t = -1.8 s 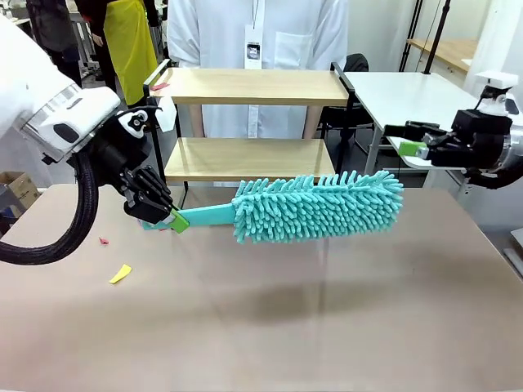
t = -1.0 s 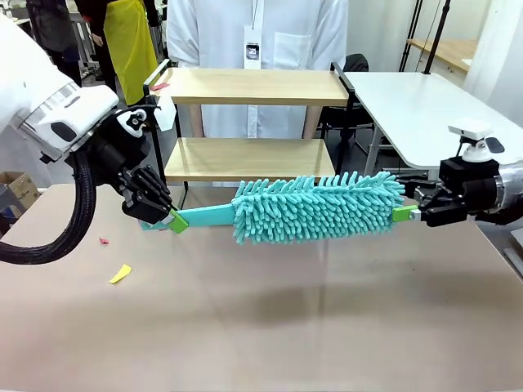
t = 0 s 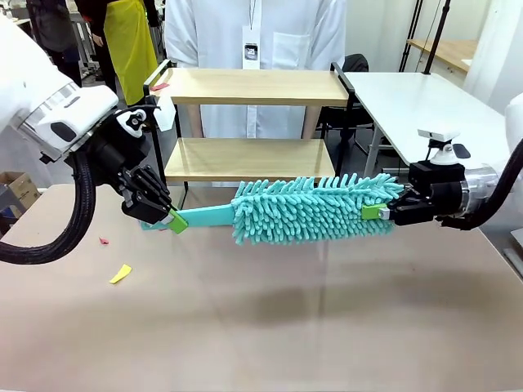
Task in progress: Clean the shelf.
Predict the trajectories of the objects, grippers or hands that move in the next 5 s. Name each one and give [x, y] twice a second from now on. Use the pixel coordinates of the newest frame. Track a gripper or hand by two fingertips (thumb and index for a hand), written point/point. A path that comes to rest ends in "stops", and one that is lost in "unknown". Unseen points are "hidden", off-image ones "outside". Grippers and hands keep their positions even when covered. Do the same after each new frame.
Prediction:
teal microfiber duster: [283, 212] [282, 211] [281, 211] [281, 210] [281, 209] [281, 209] [284, 188] [357, 78] [464, 11] [486, 28] [480, 65]
robot's left gripper: [183, 228]/[183, 223] [183, 228]/[183, 224] [182, 227]/[182, 223] [180, 230]/[181, 217] [171, 207]/[174, 192] [61, 191]/[74, 171] [22, 205]/[41, 184] [29, 202]/[46, 182] stops
robot's right gripper: [343, 197]/[353, 209] [342, 203]/[346, 208] [341, 205]/[344, 208] [341, 204]/[344, 207] [342, 205]/[344, 208] [342, 205]/[344, 208] [342, 203]/[344, 207] [406, 73]/[408, 76] outside outside outside

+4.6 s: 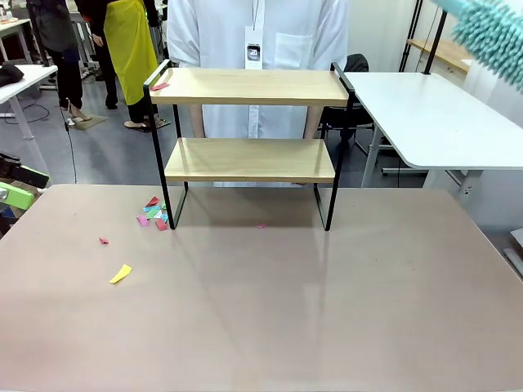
teal microfiber duster: [487, 33] [478, 73] [473, 105] [474, 102] [473, 102] [474, 102] [475, 102] [473, 102] [469, 98] stops
human hand: outside outside outside outside [449, 101]/[431, 138] [456, 74]/[435, 106] [459, 74]/[431, 99] [460, 73]/[430, 98] [453, 69]/[425, 95] stops
robot's right gripper: outside outside outside/[518, 124] outside/[519, 123] outside/[519, 123] outside/[519, 123] outside/[519, 123] outside/[515, 119] outside outside outside

